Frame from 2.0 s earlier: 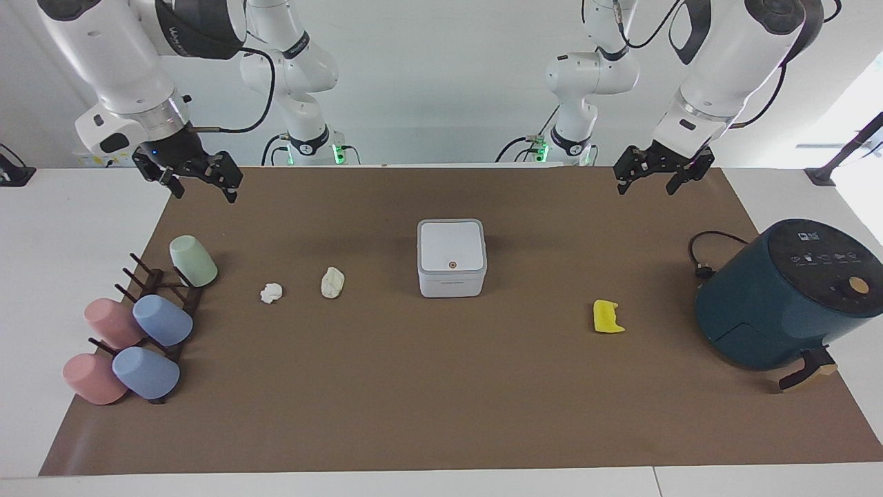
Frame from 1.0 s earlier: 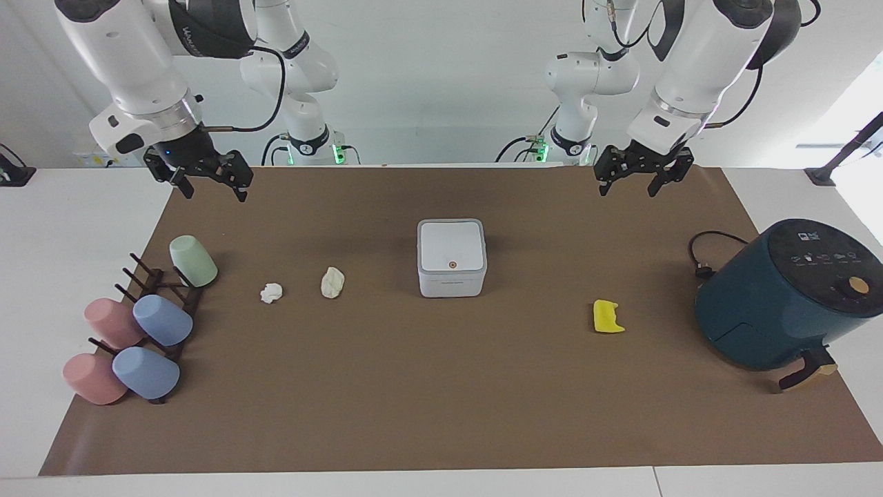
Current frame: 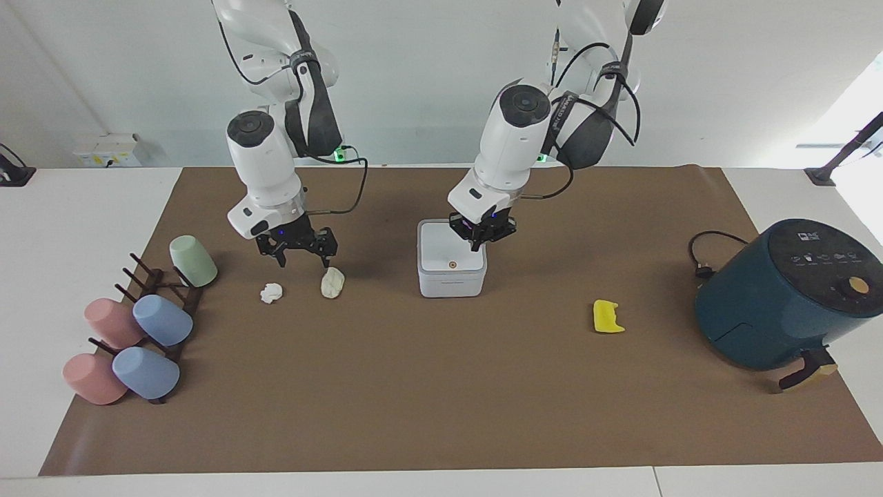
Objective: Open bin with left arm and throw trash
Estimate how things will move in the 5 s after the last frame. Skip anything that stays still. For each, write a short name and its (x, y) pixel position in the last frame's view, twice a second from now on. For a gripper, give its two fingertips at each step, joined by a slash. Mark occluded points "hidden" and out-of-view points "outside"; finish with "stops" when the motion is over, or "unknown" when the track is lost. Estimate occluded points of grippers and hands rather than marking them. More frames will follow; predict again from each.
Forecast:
large crumpled paper wad: (333, 282) (333, 282) (333, 282) (328, 284) (326, 275) (323, 261) (326, 241) (329, 239) (339, 236) (370, 237) (412, 242)
robot's left gripper: (474, 250)/(474, 250) (457, 262)/(458, 262) (456, 269)/(456, 269) (455, 269)/(455, 269) (455, 270)/(455, 270) (454, 270)/(455, 270) (454, 270)/(455, 270) (455, 269)/(456, 269) (472, 257)/(472, 257) (508, 241)/(509, 242) (567, 229)/(567, 229)
robot's right gripper: (285, 264)/(325, 265) (299, 275)/(337, 276) (314, 277)/(335, 277) (325, 278)/(325, 278) (323, 267)/(324, 267) (321, 253)/(321, 253) (323, 233)/(324, 233) (326, 231)/(327, 231) (335, 229)/(336, 229) (365, 226)/(366, 226) (419, 236)/(419, 236)

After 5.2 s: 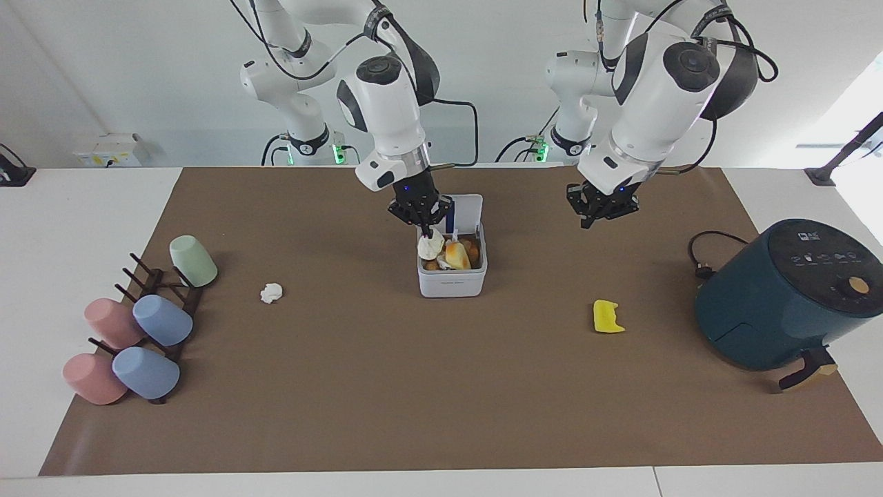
large crumpled paper wad: (430, 244) (436, 244) (451, 245) (438, 248) stops
small crumpled paper wad: (272, 293) (272, 293) (272, 293) (272, 293) (272, 293) (272, 293) (272, 293) (272, 292) (274, 291) (276, 291) (289, 284)
yellow scrap: (607, 316) (607, 316) (607, 316) (607, 316) (607, 317) (608, 319) (555, 294) (491, 265) (457, 250) (453, 250) (449, 246)
robot's left gripper: (587, 226)/(588, 226) (598, 244)/(623, 248) (595, 286)/(635, 290) (585, 309)/(622, 310) (586, 319)/(621, 320) (602, 323)/(606, 323) (567, 300)/(568, 300) (464, 254)/(465, 254) (448, 252)/(449, 252) (445, 253)/(446, 253) (437, 246)/(459, 247)
robot's right gripper: (429, 237)/(430, 237) (429, 236)/(440, 236) (418, 230)/(457, 229) (406, 236)/(446, 236) (318, 272)/(358, 271) (264, 288)/(304, 289) (263, 303)/(300, 302) (258, 297)/(297, 293) (259, 295)/(291, 291) (272, 296)/(280, 294) (290, 287)/(297, 286)

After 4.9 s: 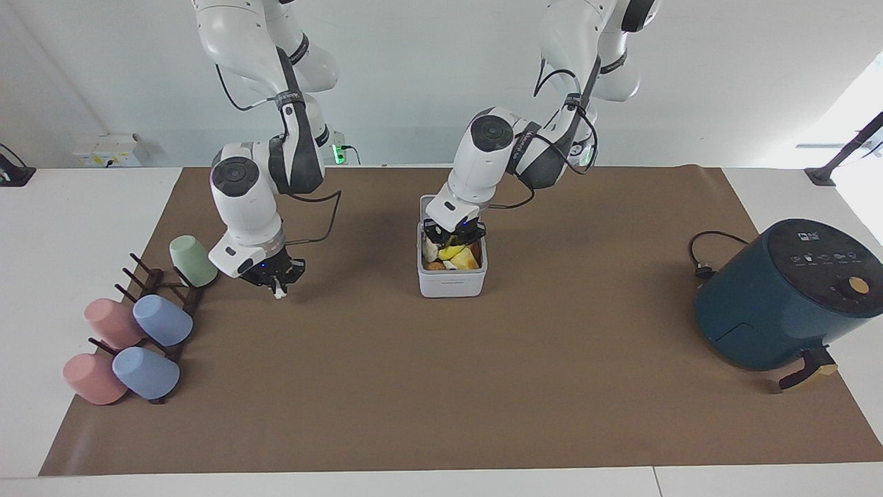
small crumpled paper wad: (279, 289) (317, 273) (357, 261) (409, 248) (440, 237) (461, 231) stops
robot's left gripper: (440, 251)/(454, 251) (431, 234)/(470, 236) (463, 239)/(503, 238) (570, 226)/(612, 225) (629, 198)/(675, 197) (627, 184)/(674, 183) (631, 197)/(678, 195) (632, 190)/(677, 189) stops
robot's right gripper: (280, 290)/(287, 290) (317, 272)/(325, 272) (359, 261)/(367, 261) (415, 248)/(422, 248) (453, 232)/(460, 231) (462, 231)/(469, 230) (453, 228)/(481, 226) (435, 234)/(473, 232) (344, 276)/(386, 276) (267, 283)/(313, 285) (237, 243)/(286, 244)

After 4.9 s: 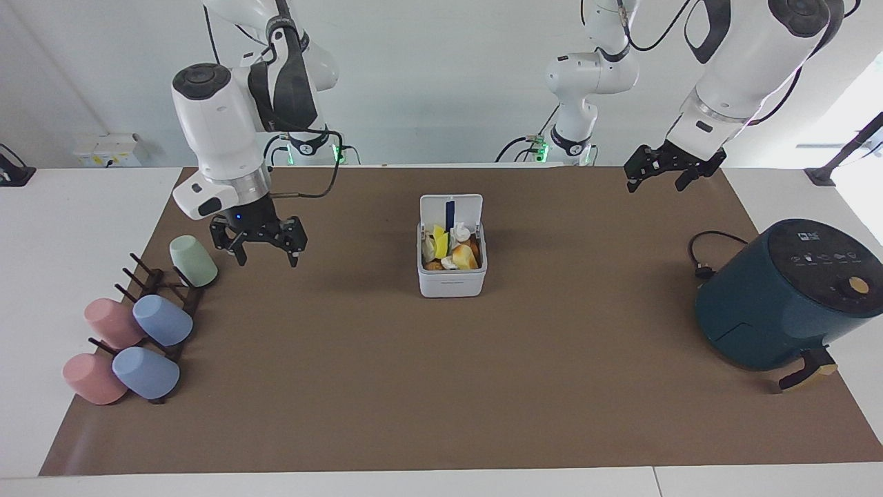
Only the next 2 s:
robot's right gripper: (239, 248)/(288, 248) (217, 215)/(267, 218) (219, 195)/(269, 198) (217, 193)/(265, 197) unknown

